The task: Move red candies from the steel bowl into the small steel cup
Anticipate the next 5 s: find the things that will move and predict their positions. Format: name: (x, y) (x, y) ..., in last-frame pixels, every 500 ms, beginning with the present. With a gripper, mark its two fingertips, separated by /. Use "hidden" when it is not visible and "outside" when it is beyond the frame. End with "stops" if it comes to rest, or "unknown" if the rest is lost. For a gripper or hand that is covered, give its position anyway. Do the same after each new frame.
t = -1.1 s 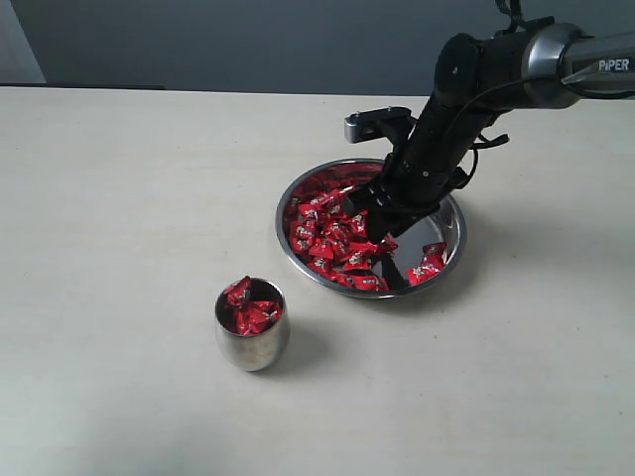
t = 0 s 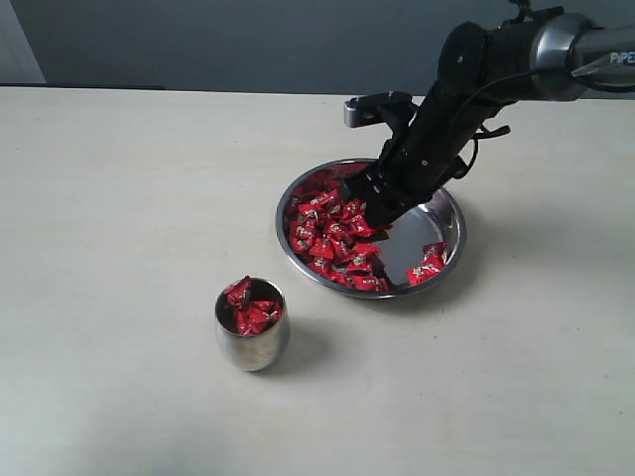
red wrapped candy: (375, 228) (326, 230) (277, 231) (252, 283) (249, 296) stops
robot's right gripper: (367, 223)/(379, 220) (322, 197)/(334, 193) (274, 229)/(285, 225) (244, 282)/(255, 273) (239, 293)/(250, 284) (245, 308)/(256, 299) (235, 309)/(254, 294) (231, 271)/(247, 259) (423, 88)/(424, 88) (608, 177)/(608, 177) outside

